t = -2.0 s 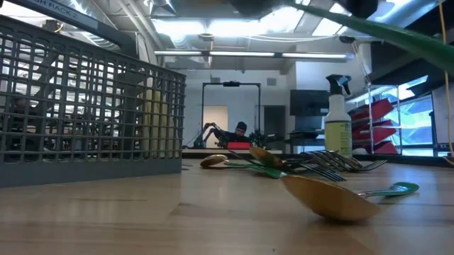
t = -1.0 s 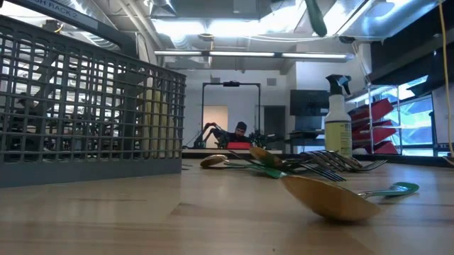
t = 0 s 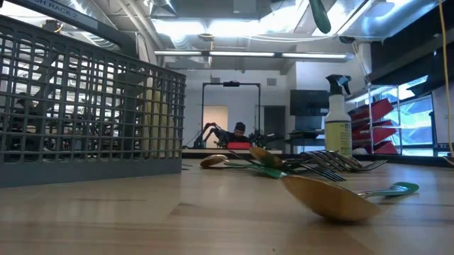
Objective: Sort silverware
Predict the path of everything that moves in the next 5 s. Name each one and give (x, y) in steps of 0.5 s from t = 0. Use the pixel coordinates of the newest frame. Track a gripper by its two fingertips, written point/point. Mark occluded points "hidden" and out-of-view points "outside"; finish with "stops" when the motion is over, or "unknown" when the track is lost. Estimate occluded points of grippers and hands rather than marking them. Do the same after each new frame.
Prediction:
gold spoon with green handle: (316, 8) (311, 8) hidden hidden hidden (101, 2) (100, 2) hidden hidden hidden (89, 2)

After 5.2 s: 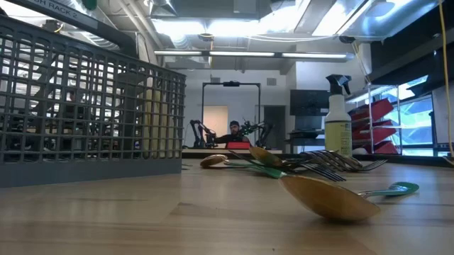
gold spoon with green handle: (89, 2) (91, 15) (107, 32) (109, 37) (109, 38) (110, 40) (110, 44) (109, 49) (110, 63) (112, 84) (112, 84)
robot's right gripper: outside outside (95, 6)/(96, 6) (99, 11)/(100, 12) (99, 11)/(100, 12) (98, 10)/(100, 12) (91, 5)/(107, 16) (89, 3)/(108, 17) outside/(112, 19) outside/(111, 15) outside

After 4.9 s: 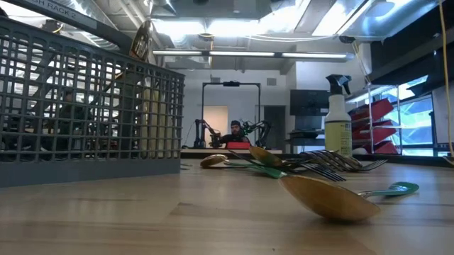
gold spoon with green handle: (349, 197) (349, 197) (349, 197) (349, 197) (349, 197) (349, 197) (360, 200) (365, 202) (365, 203) (365, 203) (360, 197)
robot's right gripper: outside outside outside/(156, 17) (376, 148)/(306, 143) (390, 163)/(335, 155) (398, 209)/(343, 192) (401, 226)/(349, 207) (376, 218)/(370, 216) (376, 218)/(372, 217) (394, 194)/(358, 187) (418, 233)/(385, 222)

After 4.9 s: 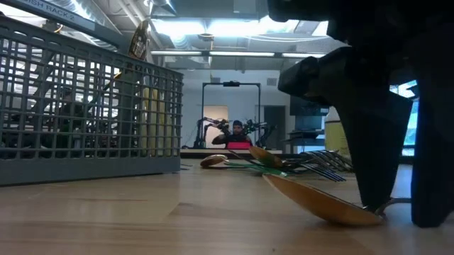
gold spoon with green handle: (365, 203) (322, 162) (201, 53) hidden hidden (3, 13) (6, 15) (3, 23) (2, 27) (4, 63) (8, 118)
robot's right gripper: (421, 234)/(382, 221) (386, 220)/(384, 220) (125, 9)/(125, 9) outside outside outside outside outside outside outside outside

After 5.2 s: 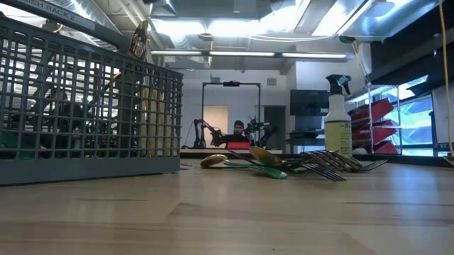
gold spoon with green handle: (243, 166) (243, 166) (243, 166) (242, 166) (241, 165) (248, 166) (250, 166) (250, 166) (251, 165) (254, 160) (251, 125)
silver fork: (306, 166) (306, 166) (306, 166) (306, 166) (306, 166) (306, 166) (306, 166) (306, 166) (308, 166) (315, 166) (316, 166)
robot's right gripper: outside (159, 73)/(162, 77) (216, 145)/(220, 142) (223, 167)/(227, 163) (228, 166)/(229, 166) (232, 163)/(232, 163) (225, 135)/(225, 135) (218, 152)/(227, 148) (225, 170)/(233, 167) (226, 166)/(227, 166) (223, 132)/(223, 132)

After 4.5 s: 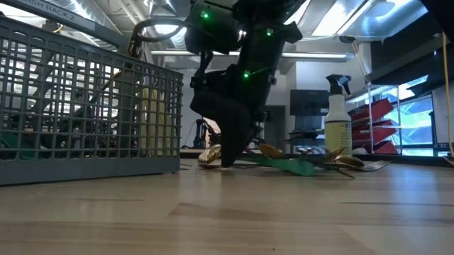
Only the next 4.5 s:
gold spoon with green handle: (254, 160) (251, 125) (255, 89) (233, 48) (213, 7) hidden hidden hidden hidden hidden
robot's right gripper: (226, 166)/(227, 166) (223, 132)/(223, 132) (232, 90)/(232, 90) (208, 40)/(208, 40) outside outside outside outside outside outside

